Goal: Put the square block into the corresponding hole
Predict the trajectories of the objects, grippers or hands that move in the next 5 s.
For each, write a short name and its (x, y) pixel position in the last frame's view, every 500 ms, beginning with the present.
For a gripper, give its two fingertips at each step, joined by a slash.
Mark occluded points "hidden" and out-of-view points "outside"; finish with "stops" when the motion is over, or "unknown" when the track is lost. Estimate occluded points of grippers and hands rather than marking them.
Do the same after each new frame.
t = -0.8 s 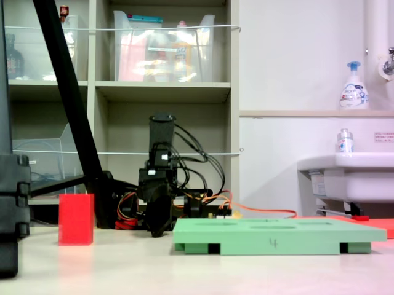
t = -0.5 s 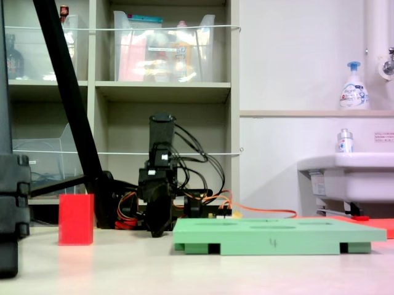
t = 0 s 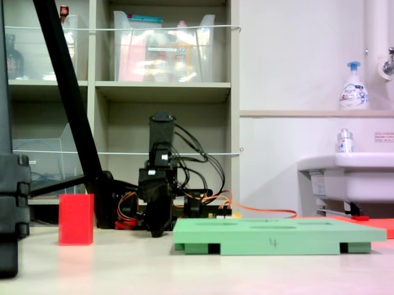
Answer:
red square block: (76, 219) (76, 219) (76, 219) (76, 219) (76, 219) (76, 219) (81, 217) (87, 202) (199, 161) (234, 174) (270, 187)
black robot gripper: (155, 235)/(159, 236) (111, 211)/(142, 235) (85, 193)/(132, 217) (59, 175)/(122, 199) (43, 184)/(110, 206) (33, 212)/(97, 229) (56, 220)/(100, 225) (68, 200)/(108, 209) (180, 162)/(217, 162) (216, 176)/(252, 175) (251, 191)/(288, 187)

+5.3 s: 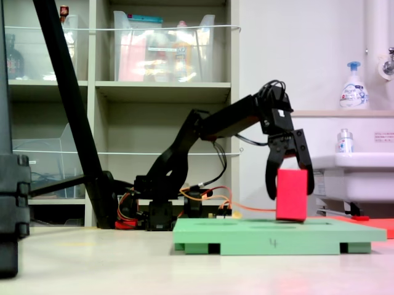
red square block: (291, 195) (304, 195) (308, 195) (316, 203) (316, 204) (316, 214) (316, 221) stops
black robot gripper: (273, 199)/(310, 194) (284, 200)/(321, 194) (288, 202)/(324, 194) (296, 210)/(332, 201) (296, 211)/(332, 203) (291, 218)/(337, 210) (275, 173)/(310, 168) (255, 93)/(260, 90) (129, 99)/(101, 54) (151, 236)/(156, 236) (158, 236)/(162, 236)

